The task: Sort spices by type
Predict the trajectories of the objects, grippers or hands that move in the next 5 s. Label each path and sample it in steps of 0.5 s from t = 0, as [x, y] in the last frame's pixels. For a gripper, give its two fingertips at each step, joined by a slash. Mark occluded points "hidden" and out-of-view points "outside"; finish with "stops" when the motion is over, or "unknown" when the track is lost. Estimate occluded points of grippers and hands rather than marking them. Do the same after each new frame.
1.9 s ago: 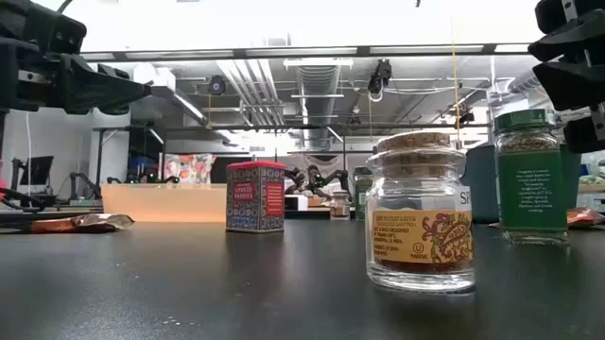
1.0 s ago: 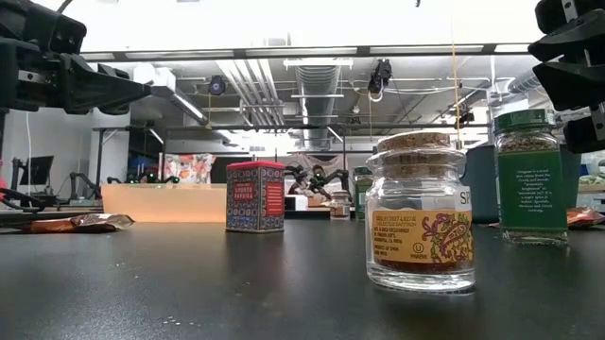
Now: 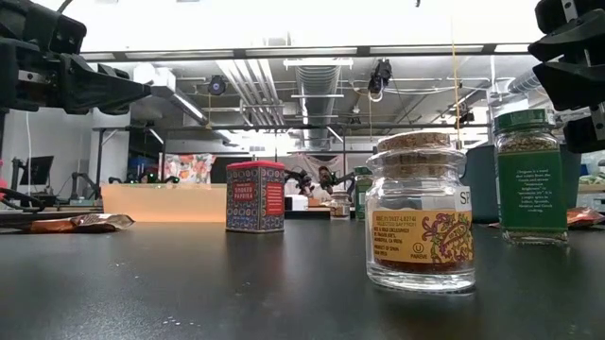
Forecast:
left gripper: [150, 89]/[150, 93] [150, 89]/[150, 93] [150, 89]/[150, 93] [147, 72]/[149, 78] [143, 45]/[147, 54] [138, 17]/[144, 29] [135, 6]/[142, 18] [133, 0]/[141, 9] stops
right gripper: [527, 48]/[532, 69] [527, 48]/[532, 69] [527, 48]/[532, 69] [527, 48]/[532, 69] [527, 48]/[532, 69] [527, 48]/[532, 69] [525, 50]/[532, 67] [521, 52]/[532, 65] [517, 42]/[525, 62] [558, 36]/[567, 47] [540, 36]/[549, 48]

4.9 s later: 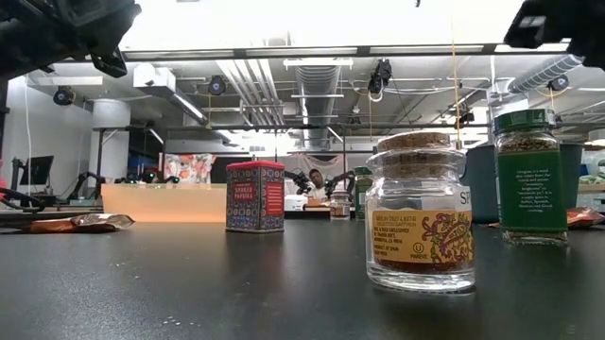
green-labeled oregano jar: [529, 177] [529, 177] [529, 177] [529, 177] [529, 177] [529, 177] [529, 177] [529, 177] [529, 177] [527, 154] [537, 36]
left gripper: [133, 0]/[141, 9] [135, 1]/[142, 11] [139, 7]/[143, 15] [149, 26]/[152, 33] [152, 33]/[155, 40] [154, 36]/[156, 45] [154, 38]/[157, 46] [154, 38]/[157, 47] [154, 38]/[157, 47] [154, 38]/[157, 47] [149, 27]/[153, 36]
right gripper: [556, 38]/[567, 49] [476, 31]/[477, 42] [436, 45]/[435, 56] [413, 38]/[414, 49] [450, 53]/[441, 68] [500, 75]/[479, 95] [525, 83]/[498, 109] [534, 111]/[504, 127] [532, 130]/[511, 137] [525, 112]/[509, 117] outside

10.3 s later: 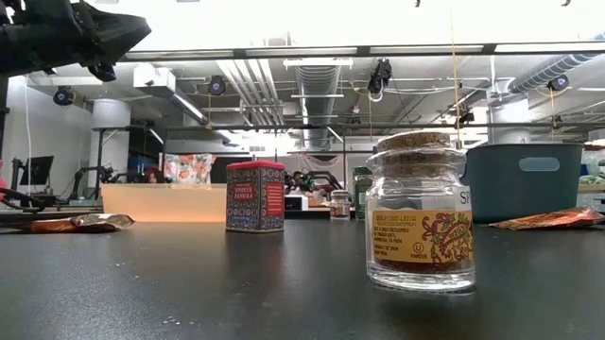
left gripper: [146, 20]/[150, 30] [146, 20]/[150, 30] [146, 20]/[151, 31] [147, 21]/[151, 31] [147, 21]/[151, 31] [147, 21]/[151, 31] [147, 21]/[151, 31] [147, 21]/[151, 31] [146, 20]/[150, 30] [139, 3]/[144, 13] [179, 38]/[184, 43]
right gripper: outside outside outside outside outside outside outside outside [478, 30]/[485, 33] [379, 42]/[384, 48] [397, 50]/[401, 56]

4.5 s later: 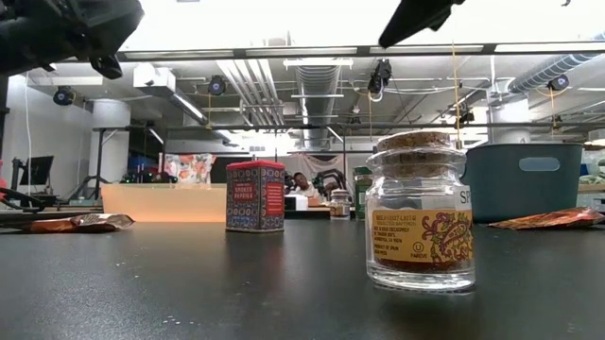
red-lidded smoked paprika tin: [255, 196] [255, 196] [255, 196] [255, 196] [255, 196] [255, 196] [244, 179] [231, 157] [217, 136] [177, 152] [162, 163]
left gripper: [139, 3]/[144, 13] [179, 38]/[184, 43] [220, 74]/[224, 72] [250, 118]/[257, 116] [253, 142]/[270, 144] [246, 164]/[268, 163] [237, 159]/[252, 158] [226, 148]/[232, 147] [216, 136]/[212, 135] [183, 152]/[170, 150] [171, 163]/[154, 161]
right gripper: [379, 42]/[384, 48] [397, 50]/[401, 56] [414, 58]/[418, 64] [418, 64]/[422, 69] [418, 65]/[422, 70] [418, 65]/[422, 70] [418, 66]/[422, 71] [418, 67]/[422, 72] [418, 69]/[422, 73] [420, 77]/[425, 81] [421, 80]/[427, 84]

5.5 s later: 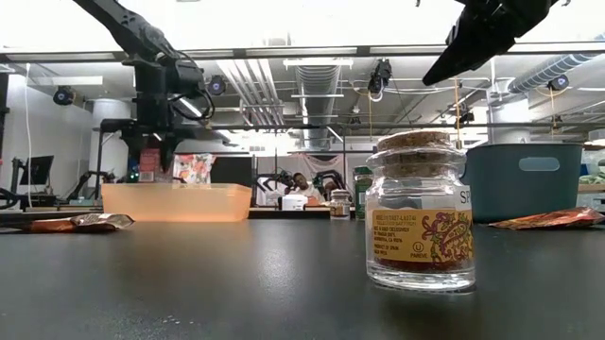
red-lidded smoked paprika tin: [155, 171] [154, 178] [152, 185] [153, 188] [149, 195] stops
left gripper: [165, 172]/[145, 169] [165, 179]/[143, 176] [164, 186]/[141, 184] [164, 189]/[142, 187] [162, 191]/[133, 189] [167, 184]/[135, 182] [176, 160]/[164, 159] [188, 130]/[206, 131] [203, 120]/[211, 118] [212, 104]/[216, 100] [222, 103]/[228, 98]
right gripper: [423, 81]/[428, 86] [422, 81]/[428, 86] [422, 80]/[427, 85] [419, 78]/[425, 83] [419, 77]/[424, 82] [419, 77]/[424, 82] [417, 74]/[422, 79] [412, 67]/[416, 73] [406, 62]/[410, 69] [400, 62]/[404, 69] [392, 61]/[396, 68]

